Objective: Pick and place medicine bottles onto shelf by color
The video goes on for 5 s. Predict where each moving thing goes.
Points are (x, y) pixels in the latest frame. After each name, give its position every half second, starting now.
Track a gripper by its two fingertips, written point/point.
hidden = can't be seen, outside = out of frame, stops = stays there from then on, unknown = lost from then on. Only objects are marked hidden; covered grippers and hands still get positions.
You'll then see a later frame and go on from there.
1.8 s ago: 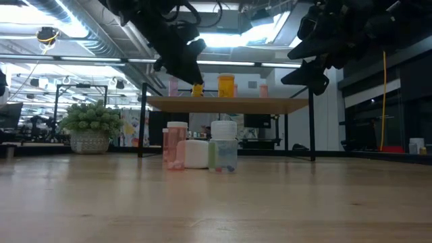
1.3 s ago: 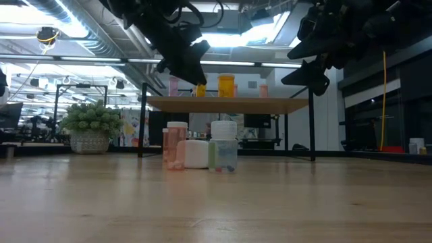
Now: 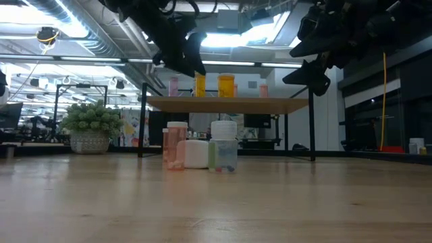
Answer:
clear bottle with white cap: (223, 146) (223, 146) (223, 146) (223, 146) (223, 146) (223, 146) (223, 146) (223, 146) (223, 146) (225, 127) (242, 54)
robot's left gripper: (194, 76)/(204, 75) (193, 56)/(202, 52) (162, 66)/(165, 58) (146, 67)/(146, 61) (148, 67)/(148, 62) (145, 69)/(145, 66) (140, 71)/(140, 70) stops
robot's right gripper: (290, 55)/(283, 81) (292, 53)/(285, 81) (291, 53)/(285, 81) (286, 50)/(282, 79) (272, 21)/(265, 51) (232, 75)/(223, 91) (220, 114)/(217, 121) (220, 129)/(219, 132) (221, 133)/(221, 135) (219, 123)/(219, 126) (238, 36)/(239, 37)

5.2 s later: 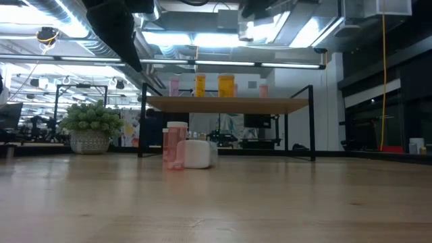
clear bottle with white cap: (249, 25) (272, 43) (282, 50) (282, 52) (278, 76) (281, 85) (283, 86) stops
robot's right gripper: (243, 19)/(246, 20) (266, 34)/(272, 35) (278, 41)/(282, 44) (279, 40)/(282, 44) (276, 71)/(280, 74) (277, 78)/(282, 81) (278, 79)/(283, 82) (276, 80)/(284, 85) (267, 41)/(275, 49) (289, 1)/(294, 17) outside/(268, 24)

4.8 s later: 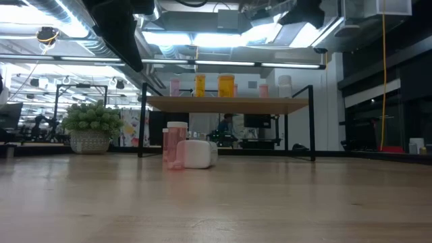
robot's left gripper: (141, 71)/(143, 69) (142, 70)/(144, 68) (142, 70)/(144, 67) (161, 63)/(166, 60) (161, 66)/(167, 63) stops
robot's right gripper: (278, 1)/(280, 23) (255, 32)/(261, 54) (234, 48)/(244, 72) (231, 67)/(238, 81) (189, 109)/(195, 112) (170, 121)/(180, 121) (165, 117)/(177, 120) (165, 117)/(179, 121) (167, 119)/(179, 122) (169, 124)/(179, 125) (165, 138)/(177, 136)

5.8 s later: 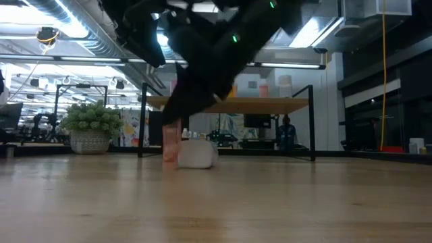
large pink pill bottle: (172, 138) (198, 59) (243, 21) (249, 44) (253, 69) (252, 85) stops
robot's left gripper: (160, 66)/(165, 63) (156, 57)/(162, 55) (147, 43)/(154, 39) stops
robot's right gripper: (163, 122)/(168, 123) (190, 56)/(193, 59) (236, 20)/(239, 22) (260, 25)/(263, 26) (246, 65)/(250, 67) (245, 79)/(249, 81) stops

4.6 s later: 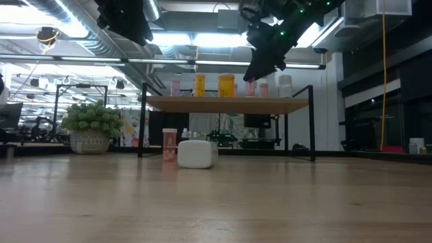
robot's left gripper: (147, 44)/(154, 40) (147, 44)/(154, 40) (147, 44)/(154, 40) (147, 44)/(154, 40) (147, 44)/(154, 40) (147, 44)/(154, 40) (147, 44)/(154, 40) (147, 44)/(154, 40) (159, 63)/(164, 55) (164, 105)/(173, 106) (165, 115)/(178, 112)
robot's right gripper: (244, 81)/(248, 82) (244, 82)/(248, 84) (242, 84)/(246, 86) (241, 84)/(246, 87) (240, 68)/(247, 73) (246, 33)/(253, 42) (268, 17)/(273, 28) outside/(269, 18) (348, 32)/(334, 53) (364, 16)/(353, 34) (363, 12)/(353, 31)

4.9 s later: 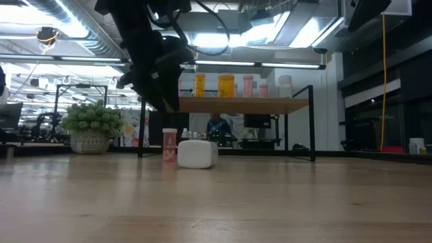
small pink pill bottle: (169, 145) (169, 145) (170, 145) (170, 145) (170, 145) (170, 145) (172, 130) (173, 95) (173, 83) (172, 70) (167, 74)
robot's left gripper: (165, 112)/(177, 110) (166, 124)/(179, 122) (168, 134)/(181, 133) (167, 134)/(180, 134) (167, 134)/(179, 134) (169, 134)/(177, 134) (169, 131)/(176, 131) (171, 65)/(176, 59) (165, 61)/(171, 57) (167, 66)/(172, 62) (166, 74)/(172, 73)

